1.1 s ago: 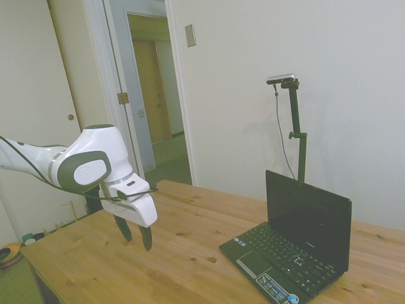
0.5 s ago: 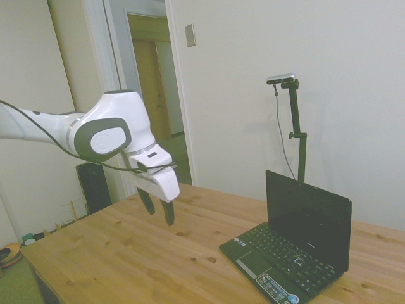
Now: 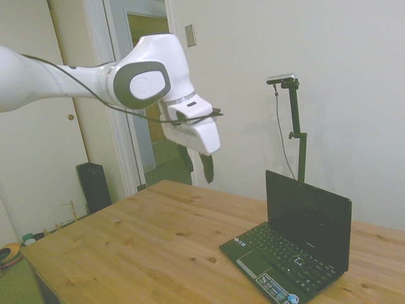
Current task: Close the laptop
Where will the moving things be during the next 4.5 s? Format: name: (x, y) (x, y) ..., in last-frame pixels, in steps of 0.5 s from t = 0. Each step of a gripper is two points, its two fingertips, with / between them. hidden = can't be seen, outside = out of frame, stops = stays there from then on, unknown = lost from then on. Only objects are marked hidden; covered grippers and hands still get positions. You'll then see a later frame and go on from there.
black laptop: (293, 241) (293, 241) (293, 241) (293, 241) (293, 241) (292, 242) (290, 243) (287, 248) (284, 256) (282, 263)
gripper: (213, 178)/(196, 169) (249, 149)/(231, 142) (288, 154)/(270, 148) (312, 165)/(292, 159) (318, 171)/(300, 165) (313, 182)/(304, 178) (297, 189)/(296, 188) (283, 200)/(283, 200) (270, 213)/(270, 213) (257, 229)/(257, 229)

